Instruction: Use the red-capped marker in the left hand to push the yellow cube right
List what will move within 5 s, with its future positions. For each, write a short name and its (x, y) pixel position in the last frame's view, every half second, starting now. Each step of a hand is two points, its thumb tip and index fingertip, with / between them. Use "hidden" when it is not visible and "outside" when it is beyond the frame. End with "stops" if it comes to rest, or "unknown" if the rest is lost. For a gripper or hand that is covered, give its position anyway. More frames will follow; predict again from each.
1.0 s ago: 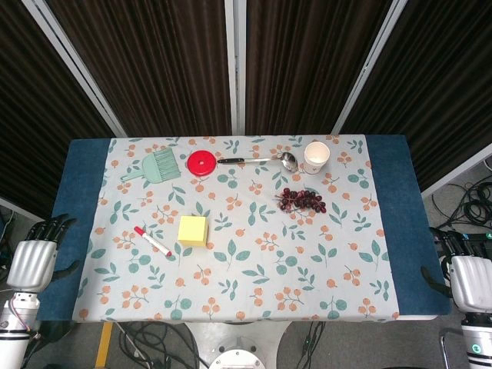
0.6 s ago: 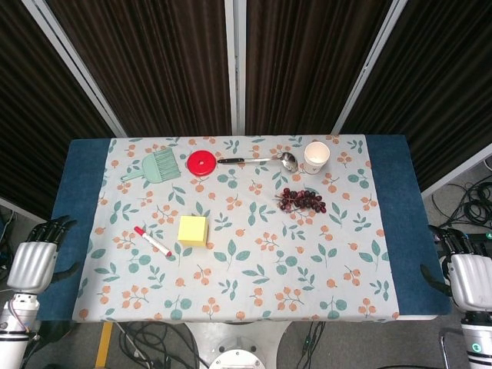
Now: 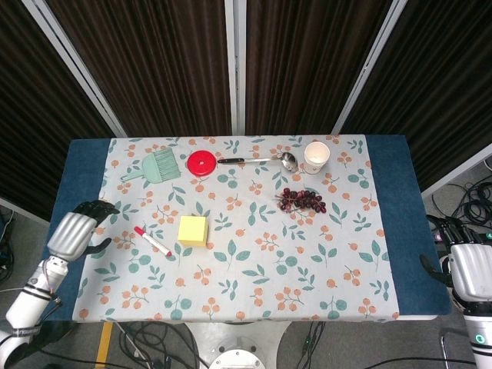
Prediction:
red-capped white marker: (152, 241) (152, 241) (152, 241) (152, 241) (152, 241) (150, 240) (148, 239) (148, 238) (167, 233) (186, 228) (197, 224)
yellow cube: (193, 231) (193, 231) (193, 231) (193, 231) (193, 231) (193, 231) (193, 231) (194, 231) (204, 230) (221, 226) (232, 222)
left robot hand: (110, 239)/(119, 211) (139, 243)/(151, 221) (152, 246)/(161, 231) (151, 245)/(155, 235) (151, 246)/(156, 237) (150, 245)/(152, 236) (147, 243)/(147, 235) (146, 242)/(146, 235) (166, 238)/(167, 229) (185, 232)/(185, 224) (196, 227)/(195, 220)
right robot hand: (421, 256)/(427, 216) (422, 257)/(428, 217) (423, 258)/(429, 218) (424, 259)/(431, 219) (425, 261)/(432, 221) (426, 260)/(433, 220) (426, 259)/(434, 219) (429, 259)/(436, 219) (433, 260)/(441, 221) (436, 262)/(445, 224) (439, 263)/(448, 225)

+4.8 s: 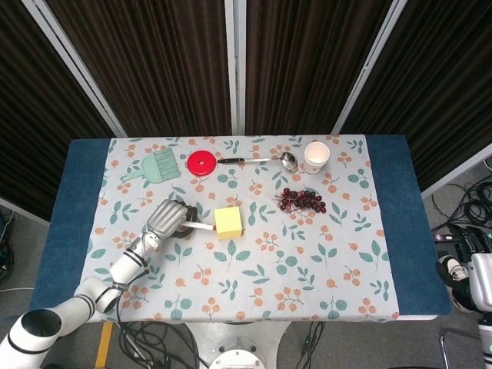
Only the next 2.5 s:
red-capped white marker: (194, 224) (202, 222) (218, 220) (234, 220) (218, 218) (177, 228)
yellow cube: (228, 222) (237, 222) (253, 224) (269, 226) stops
left robot hand: (193, 228)/(192, 221) (201, 226)/(200, 218) (217, 224)/(216, 216) (233, 224)/(233, 217) (217, 222)/(218, 214) (177, 232)/(178, 224)

